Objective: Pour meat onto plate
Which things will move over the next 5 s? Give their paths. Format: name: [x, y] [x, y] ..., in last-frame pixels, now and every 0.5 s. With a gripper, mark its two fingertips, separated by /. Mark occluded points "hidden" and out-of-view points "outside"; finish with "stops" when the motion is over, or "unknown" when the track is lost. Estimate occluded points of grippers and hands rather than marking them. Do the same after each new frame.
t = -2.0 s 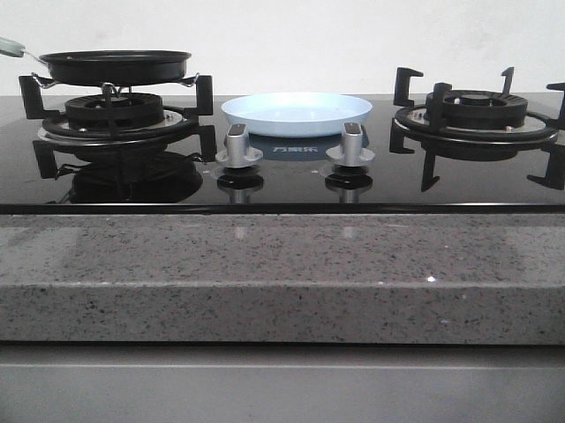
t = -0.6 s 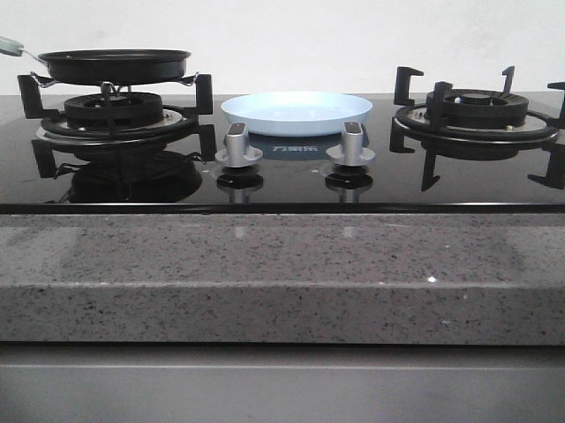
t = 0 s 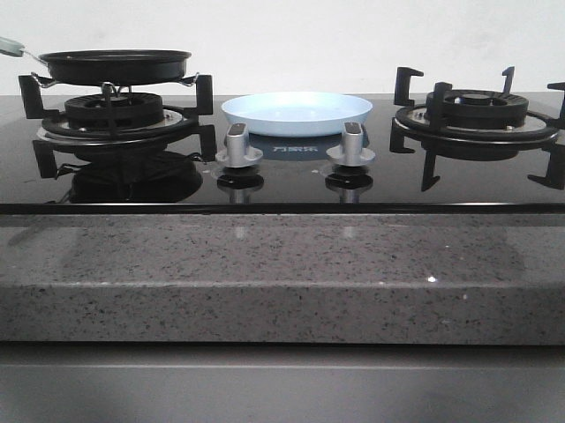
light blue plate: [297, 114] [297, 114] [297, 114] [297, 114] [297, 114] [297, 114] [297, 114] [296, 102] [294, 73] [292, 44] [290, 68]
right gripper: outside outside outside outside [403, 43]/[458, 41] [369, 82]/[412, 82] [354, 113]/[387, 117] [355, 101]/[377, 106] [360, 67]/[376, 71] [366, 33]/[375, 36] [370, 53]/[378, 56]

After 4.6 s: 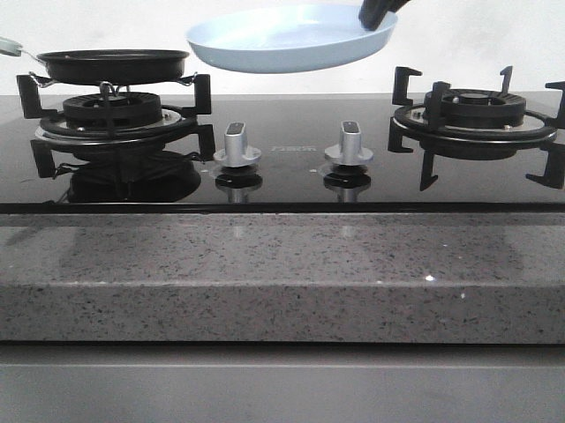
light blue plate: [291, 39] [290, 74] [288, 109] [287, 130] stops
black frying pan: [114, 68] [114, 68] [114, 68] [114, 68] [114, 68] [114, 68] [115, 64] [115, 57] [152, 46] [197, 33] [242, 21]
brown meat slices: hidden hidden hidden hidden hidden hidden hidden [112, 54] [153, 50] [205, 48] [256, 46]
left gripper: outside outside outside outside outside [33, 22]/[0, 75] [34, 26]/[10, 59] [28, 16]/[14, 34] outside outside outside
right gripper: [367, 27]/[374, 30] [371, 59]/[378, 62] [374, 91]/[383, 93] [376, 109]/[385, 112] stops

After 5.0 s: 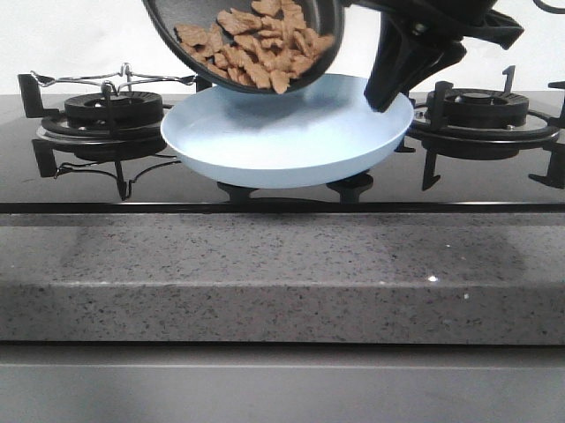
black frying pan: [242, 21] [241, 10] [234, 2] [203, 2] [168, 26] [133, 49] [121, 63] stops
brown meat slices: [256, 46] [265, 94] [272, 134] stops
left gripper: outside outside outside outside outside [30, 27]/[19, 47] [34, 26]/[14, 68] outside outside outside outside

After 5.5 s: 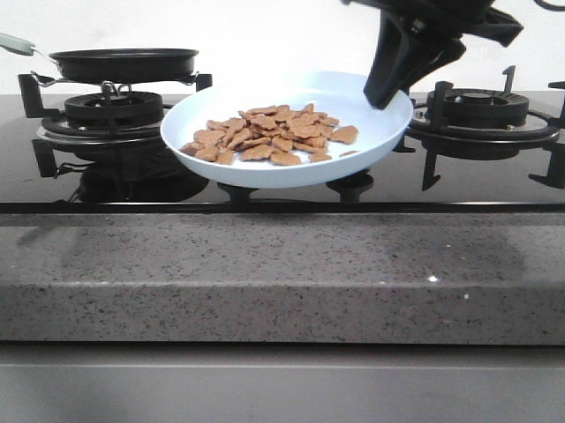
light blue plate: [287, 130] [300, 62] [301, 105] [295, 123] stops
brown meat slices: [269, 136] [285, 67] [289, 109] [286, 123] stops
right gripper: [375, 107]/[384, 109] [379, 52]/[386, 54] [365, 95]/[379, 96] [354, 109]/[378, 111] outside outside outside outside outside outside outside

